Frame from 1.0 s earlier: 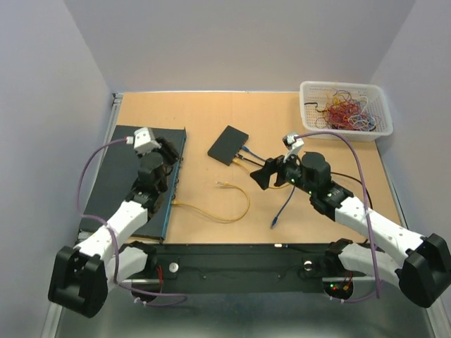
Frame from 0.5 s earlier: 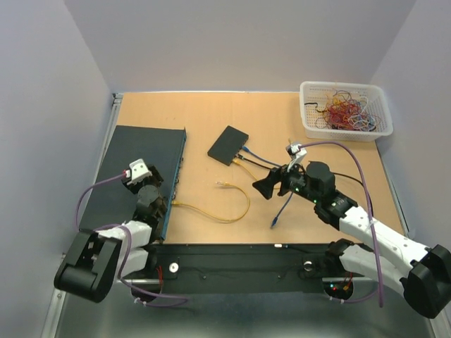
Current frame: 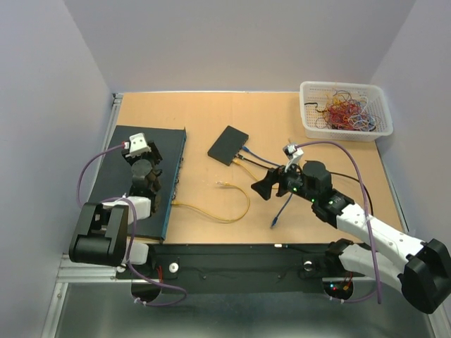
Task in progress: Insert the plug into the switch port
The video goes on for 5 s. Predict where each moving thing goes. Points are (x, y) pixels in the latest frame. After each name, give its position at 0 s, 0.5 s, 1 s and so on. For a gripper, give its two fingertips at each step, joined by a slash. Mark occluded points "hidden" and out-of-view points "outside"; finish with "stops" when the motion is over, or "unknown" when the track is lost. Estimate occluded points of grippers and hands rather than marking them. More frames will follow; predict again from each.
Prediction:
robot's left gripper: (134, 146)/(149, 142) (137, 155)/(154, 151) (136, 158)/(158, 154) stops
robot's right gripper: (250, 186)/(265, 177) (249, 191)/(263, 182) (249, 194)/(263, 186) (257, 180)/(275, 175) (276, 166)/(300, 165) (301, 171)/(326, 172) (313, 161)/(336, 165) (307, 162)/(329, 165) stops

